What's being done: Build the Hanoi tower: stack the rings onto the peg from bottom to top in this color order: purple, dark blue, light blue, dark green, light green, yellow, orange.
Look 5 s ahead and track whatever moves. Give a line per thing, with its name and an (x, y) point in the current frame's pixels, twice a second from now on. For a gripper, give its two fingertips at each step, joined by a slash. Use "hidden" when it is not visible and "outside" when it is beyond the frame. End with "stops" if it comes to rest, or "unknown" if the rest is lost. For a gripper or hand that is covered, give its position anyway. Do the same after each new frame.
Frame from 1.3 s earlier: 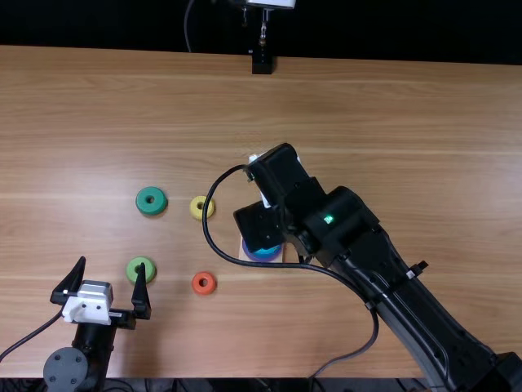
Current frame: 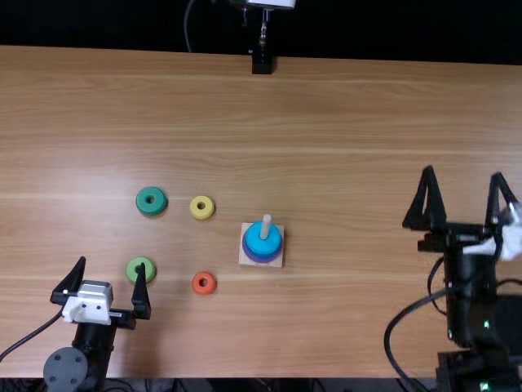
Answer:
robot's left gripper: (88, 258)/(144, 265) (88, 258)/(144, 265) (88, 258)/(144, 265) (88, 258)/(144, 265) (88, 258)/(144, 265) (88, 258)/(144, 265) (88, 258)/(144, 265) (88, 258)/(144, 265) (89, 259)/(143, 265) (66, 233)/(130, 241) (52, 214)/(119, 223)
robot's right gripper: (429, 164)/(496, 169) (430, 235)/(493, 240) (412, 255)/(479, 261) (396, 256)/(457, 260) (401, 255)/(462, 261) (397, 262)/(455, 267) stops

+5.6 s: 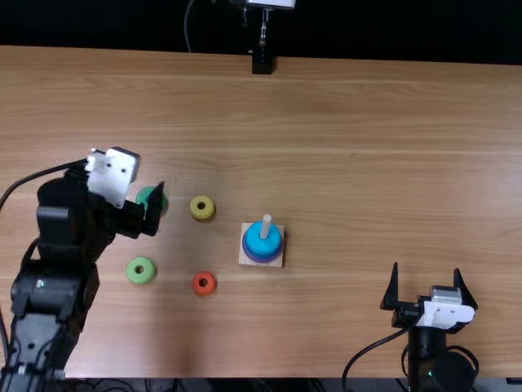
dark green ring: (151, 201) (151, 201) (151, 201) (151, 201) hidden hidden hidden (148, 213) hidden hidden hidden
robot's left gripper: (106, 164)/(162, 183) (114, 170)/(164, 184) (99, 166)/(150, 176) (117, 177)/(164, 184) (123, 187)/(169, 194) (128, 193)/(172, 201) (135, 197)/(164, 201) (136, 209)/(165, 214) (156, 203)/(188, 214) (194, 189)/(229, 202) (220, 188)/(256, 200)

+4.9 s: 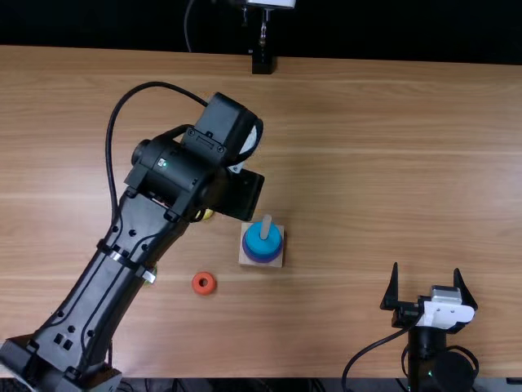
dark green ring: hidden hidden hidden (265, 222) (264, 230) stops
robot's left gripper: (217, 185)/(252, 196) (242, 203)/(276, 216) (250, 209)/(284, 222) (252, 210)/(285, 223) (251, 211)/(291, 226) (240, 178)/(290, 193) (130, 165)/(191, 171) (128, 201)/(180, 212) (114, 240)/(164, 249) (111, 257)/(160, 265) (112, 261)/(160, 269)

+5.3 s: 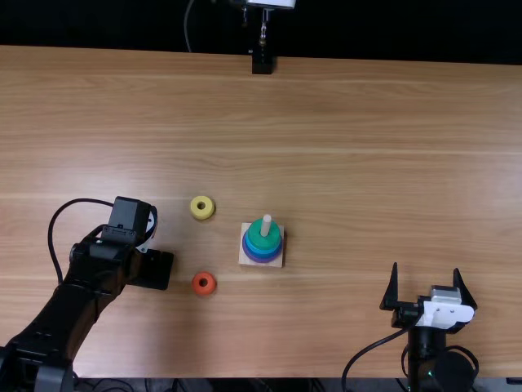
light green ring: hidden hidden hidden (142, 248) (181, 220) (212, 210) (237, 211) (263, 211) (266, 218) (268, 225) (268, 230)
robot's left gripper: (112, 262)/(160, 270) (123, 263)/(155, 268) (126, 255)/(153, 259) (123, 243)/(153, 248) (165, 203)/(197, 208) (208, 203)/(241, 209) (246, 199)/(278, 206) (251, 201)/(283, 208) (253, 203)/(285, 211) (258, 210)/(289, 217) (251, 209)/(295, 218)

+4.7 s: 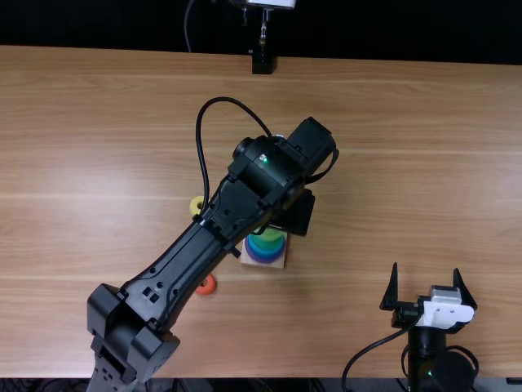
yellow ring: (201, 207) hidden (201, 207) (201, 207) (201, 207) (201, 207) hidden hidden hidden (184, 204) hidden
robot's left gripper: (258, 212)/(295, 221) (228, 193)/(277, 198) (181, 156)/(233, 168) (182, 184)/(226, 200) (172, 182)/(217, 197) (169, 187)/(213, 201) (168, 195)/(212, 208) (175, 202)/(204, 211) (176, 207)/(200, 214) (170, 202)/(196, 212) (201, 195)/(230, 204)

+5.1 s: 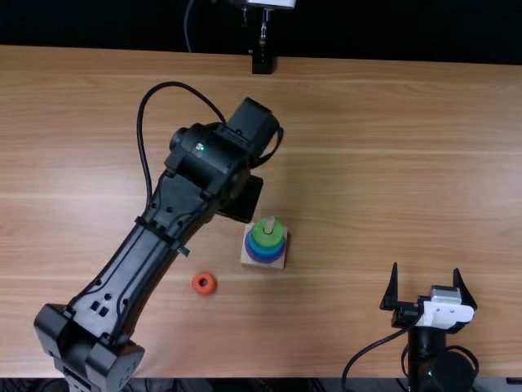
robot's left gripper: (213, 196)/(242, 205) (243, 201)/(273, 210) (251, 208)/(281, 217) (258, 215)/(286, 224) (257, 214)/(287, 224) (248, 211)/(293, 225) (195, 177)/(251, 182) (181, 198)/(233, 205) (167, 247)/(213, 266) (178, 259)/(222, 283) (181, 263)/(223, 286)

